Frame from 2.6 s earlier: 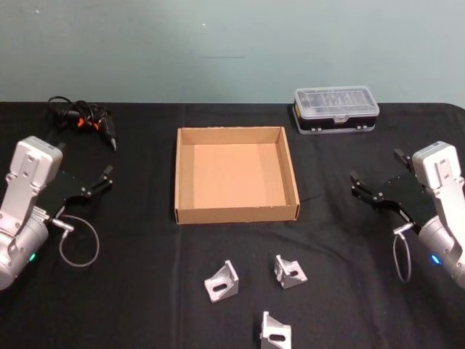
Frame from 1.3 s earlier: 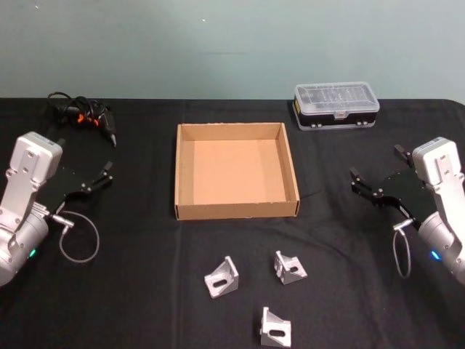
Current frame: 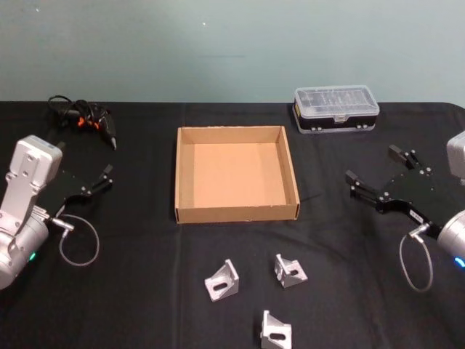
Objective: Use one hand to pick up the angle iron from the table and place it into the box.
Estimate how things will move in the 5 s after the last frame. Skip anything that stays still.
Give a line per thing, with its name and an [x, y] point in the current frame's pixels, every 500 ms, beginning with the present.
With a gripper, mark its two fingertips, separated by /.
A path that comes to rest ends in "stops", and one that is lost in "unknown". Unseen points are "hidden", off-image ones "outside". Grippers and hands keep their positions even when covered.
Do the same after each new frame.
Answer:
silver metal angle bracket: [290, 270] [290, 270] [290, 270] [290, 270] [290, 270] [290, 270] [290, 270] [283, 273] [287, 258] [302, 211] [290, 185]
robot's right gripper: [351, 174]/[392, 149] [320, 207]/[353, 175] [290, 248]/[319, 218] [281, 267]/[308, 241] [272, 278]/[298, 250] [267, 285]/[292, 255] [269, 283]/[287, 261] [275, 276]/[280, 269] [278, 272]/[280, 268] [300, 213]/[303, 209] [286, 165]/[289, 161]

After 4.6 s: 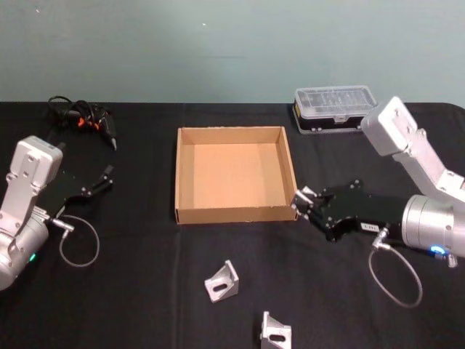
silver metal angle bracket: [305, 202] [286, 181] [270, 166] [267, 174] [263, 182] [260, 189] stops
robot's right gripper: [302, 202]/[305, 198] [282, 162]/[285, 159] [264, 169]/[267, 166] [254, 181]/[257, 178] [253, 184]/[265, 170] [268, 184]/[292, 152] [279, 247]/[296, 202] [289, 311]/[295, 259] outside/[291, 295] outside/[284, 312] outside/[275, 307]

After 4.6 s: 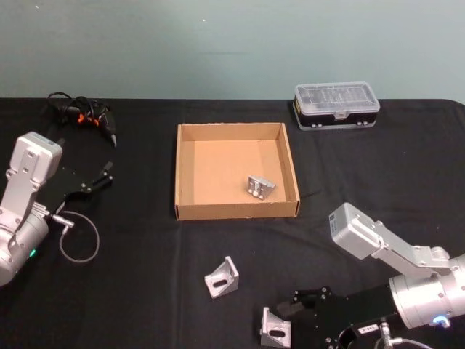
silver metal angle bracket: [275, 331] [275, 331] [275, 331] [275, 331] [275, 330] [279, 308] [286, 250] [295, 184] [284, 148] [270, 150] [265, 159]
robot's right gripper: outside/[283, 312] outside/[273, 306] outside/[264, 308] outside/[262, 305] [259, 346]/[259, 317] [262, 330]/[262, 308] [293, 237]/[300, 216] [293, 176]/[302, 159] [271, 156]/[281, 141] [253, 154]/[263, 140] [251, 160]/[261, 146]

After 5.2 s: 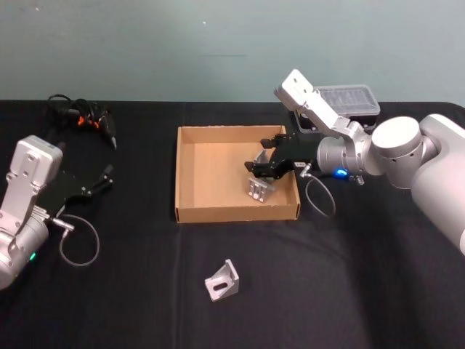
silver metal angle bracket: [222, 280] [222, 280] [222, 280] [222, 280] [222, 280] [222, 280] [222, 280] [222, 280] [222, 281] [224, 285] [233, 253]
robot's right gripper: [249, 164]/[263, 143] [258, 147]/[283, 117] [265, 153]/[292, 118] [239, 210]/[263, 170] [226, 264]/[246, 223] [221, 277]/[242, 239] [217, 281]/[240, 245] [216, 284]/[237, 250] [219, 281]/[230, 262] [224, 274]/[226, 270] [231, 248]/[233, 244]

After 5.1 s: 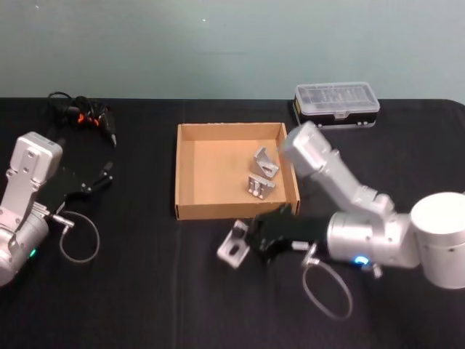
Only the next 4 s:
silver metal angle bracket: [235, 244] [230, 207] [224, 170] [219, 162] [214, 173] [211, 180] stops
robot's right gripper: [237, 233]/[239, 229] [252, 160]/[255, 156] [232, 141]/[234, 137] [215, 150]/[217, 147] [211, 162]/[214, 159] [206, 168]/[218, 153] [231, 163]/[258, 134] [290, 161]/[325, 134] [327, 174]/[364, 152]

